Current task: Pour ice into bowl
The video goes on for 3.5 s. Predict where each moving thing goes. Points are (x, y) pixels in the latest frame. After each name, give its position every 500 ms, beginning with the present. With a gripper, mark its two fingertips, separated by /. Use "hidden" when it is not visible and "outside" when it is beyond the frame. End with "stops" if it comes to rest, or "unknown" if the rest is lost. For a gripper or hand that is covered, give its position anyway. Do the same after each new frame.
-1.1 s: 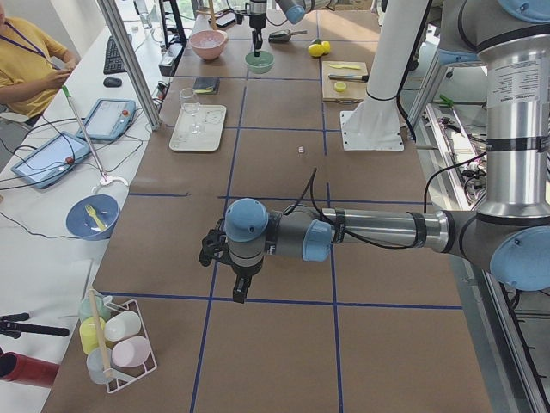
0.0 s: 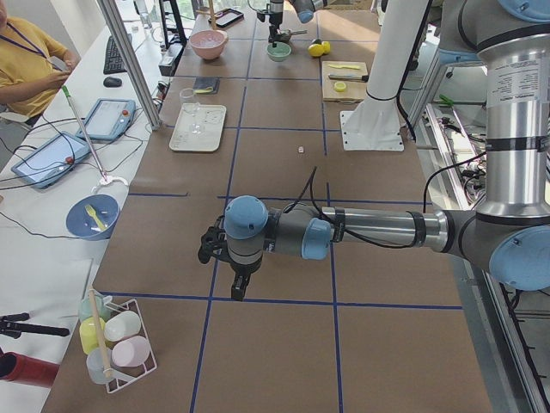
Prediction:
robot's left gripper: (241, 294)/(251, 264) (240, 293)/(250, 264) (240, 294)/(250, 264) (242, 298)/(252, 268) (244, 300)/(254, 270) (245, 301)/(254, 270) (253, 305)/(260, 274) (254, 307)/(261, 276)
robot's right gripper: (275, 46)/(275, 46) (276, 48)/(274, 46) (267, 31)/(263, 25) (268, 7)/outside (280, 5)/outside stops

